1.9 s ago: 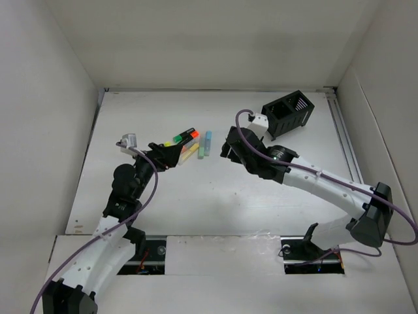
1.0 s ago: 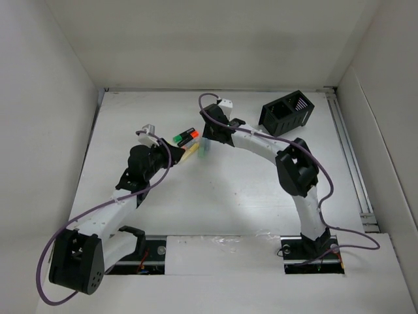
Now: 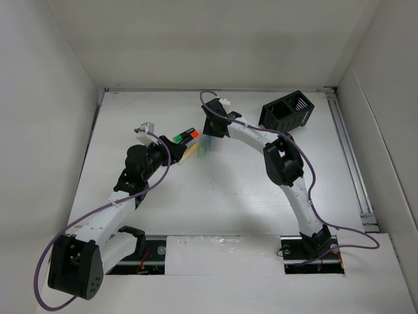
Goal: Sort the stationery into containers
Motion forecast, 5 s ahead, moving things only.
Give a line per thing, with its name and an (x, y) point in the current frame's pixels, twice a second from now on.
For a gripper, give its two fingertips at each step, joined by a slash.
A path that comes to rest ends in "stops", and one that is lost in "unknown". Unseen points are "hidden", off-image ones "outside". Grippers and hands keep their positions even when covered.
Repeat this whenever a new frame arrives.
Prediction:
pastel blue highlighter: (208, 143) (208, 142) (223, 122) (292, 87) hidden hidden hidden hidden hidden (298, 105) (298, 105)
robot's left gripper: (177, 147)/(185, 145) (177, 147)/(185, 146) (178, 148)/(187, 146) (183, 152)/(192, 151) (184, 153)/(193, 152) (184, 154)/(193, 152) (185, 154)/(193, 153) (184, 154)/(193, 153) (172, 145)/(181, 143) stops
robot's right gripper: (207, 132)/(215, 134) (209, 134)/(213, 135) (219, 122)/(224, 124) (308, 71)/(311, 75) (323, 81)/(326, 85) (322, 84)/(325, 87) (310, 90)/(313, 92) (303, 73)/(310, 79) (218, 115)/(219, 116) (203, 134)/(211, 135) (201, 134)/(209, 135)

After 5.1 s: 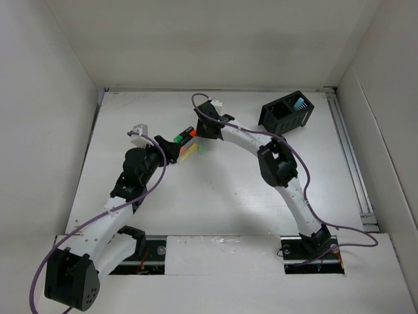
pastel green highlighter: (201, 145) (210, 142) (239, 122) (298, 94) hidden hidden hidden hidden hidden (301, 106) (301, 106)
robot's left gripper: (170, 146)/(180, 143) (171, 147)/(181, 144) (177, 150)/(187, 148) (181, 154)/(191, 152) (182, 155)/(192, 153) (182, 154)/(192, 152) (182, 154)/(191, 152) (181, 153)/(191, 151) (180, 153)/(190, 151) (178, 152)/(187, 150) (173, 152)/(183, 149)
robot's right gripper: (200, 134)/(209, 135) (208, 137)/(211, 138) (237, 118)/(240, 119) (318, 82)/(320, 85) (320, 88)/(322, 91) (312, 87)/(314, 90) (314, 88)/(317, 91) (313, 93)/(316, 95) (310, 85)/(314, 88) (237, 114)/(237, 114) (222, 140)/(234, 144)

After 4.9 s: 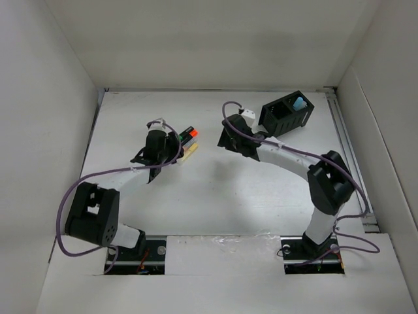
pastel yellow highlighter: (189, 153) (189, 153) (190, 153) hidden hidden (206, 152) (214, 155) (216, 158) (229, 148) (296, 103) hidden
robot's left gripper: (173, 152)/(182, 149) (175, 155)/(185, 153) (183, 155)/(193, 154) (189, 154)/(195, 154) (193, 154)/(198, 154) (201, 157)/(205, 157) (212, 158)/(216, 159) (215, 156)/(219, 157) (211, 155)/(222, 159) (202, 150)/(213, 152) (199, 149)/(210, 151)
robot's right gripper: (221, 140)/(232, 144) (231, 138)/(243, 143) (231, 139)/(243, 144) (234, 138)/(247, 144) (233, 138)/(247, 145) (231, 138)/(245, 145) (225, 137)/(238, 143) (218, 146)/(227, 150) (221, 142)/(224, 144) (303, 91)/(306, 95) (323, 90)/(325, 94)

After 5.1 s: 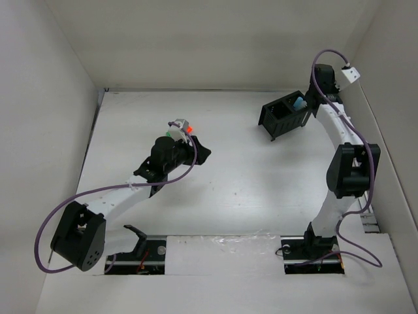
grey highlighter with peach cap: hidden hidden hidden hidden (186, 142) (186, 142) (186, 142) hidden hidden (228, 154) (240, 159)
robot's left gripper: (199, 149)/(210, 151) (197, 149)/(208, 150) (186, 151)/(198, 150) (180, 142)/(191, 140) (175, 143)/(187, 141) (175, 143)/(187, 142) (175, 145)/(187, 144) (182, 148)/(188, 148) (195, 153)/(199, 153) (220, 162)/(224, 163) (230, 167)/(233, 169)
robot's right gripper: (323, 89)/(325, 92) (311, 95)/(314, 98) (301, 85)/(305, 89) (265, 134)/(266, 135) (259, 137)/(263, 140) (257, 139)/(262, 142) (256, 139)/(261, 142) (256, 137)/(263, 142) (254, 135)/(266, 142) (247, 140)/(261, 149) (240, 150)/(250, 156)

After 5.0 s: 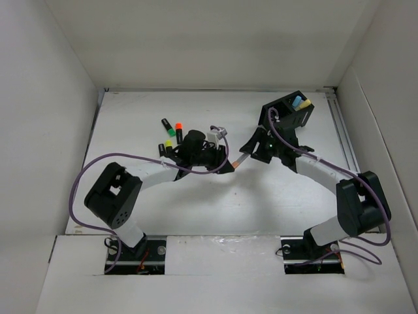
grey highlighter with peach cap: (240, 160) (242, 159) (265, 130) (301, 90) (299, 103) hidden (296, 107) stops
robot's left gripper: (231, 167)/(234, 169) (230, 165)/(237, 169) (222, 153)/(233, 160) (221, 156)/(232, 162) (220, 157)/(232, 161) (204, 150)/(217, 151) (176, 142)/(188, 137) (170, 145)/(181, 140) (174, 141)/(185, 137) (177, 140)/(182, 138) (184, 145)/(189, 144)
robot's right gripper: (240, 150)/(250, 156) (243, 148)/(245, 149) (277, 108)/(279, 110) (313, 80)/(315, 82) (311, 90)/(317, 95) (290, 98)/(295, 102) (256, 141)/(259, 142) (245, 144)/(252, 146) (235, 150)/(242, 151) (234, 150)/(241, 151) (228, 141)/(243, 144)

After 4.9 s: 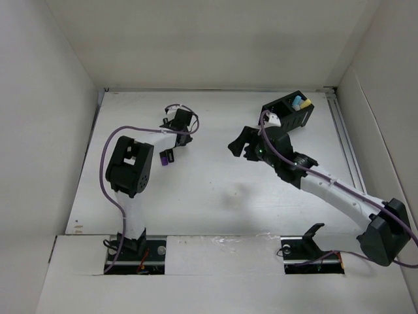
black highlighter with orange cap: hidden (202, 143) (223, 155) (224, 155) (234, 147) (285, 104) hidden (280, 116) hidden hidden (281, 117)
robot's left gripper: (181, 141)/(186, 140) (201, 149)/(206, 149) (219, 162)/(224, 163) (219, 160)/(224, 161) (212, 153)/(230, 155) (195, 140)/(211, 137) (174, 135)/(194, 126) (170, 133)/(184, 125) (161, 134)/(173, 126) (163, 128)/(175, 122) (165, 127)/(174, 123)
robot's right gripper: (229, 145)/(244, 148) (232, 133)/(246, 139) (219, 139)/(233, 144) (223, 143)/(225, 144) (230, 136)/(233, 137) (296, 94)/(298, 97) (302, 92)/(305, 95) (287, 92)/(299, 102) (275, 89)/(288, 100) (249, 101)/(263, 110) (245, 111)/(259, 119)

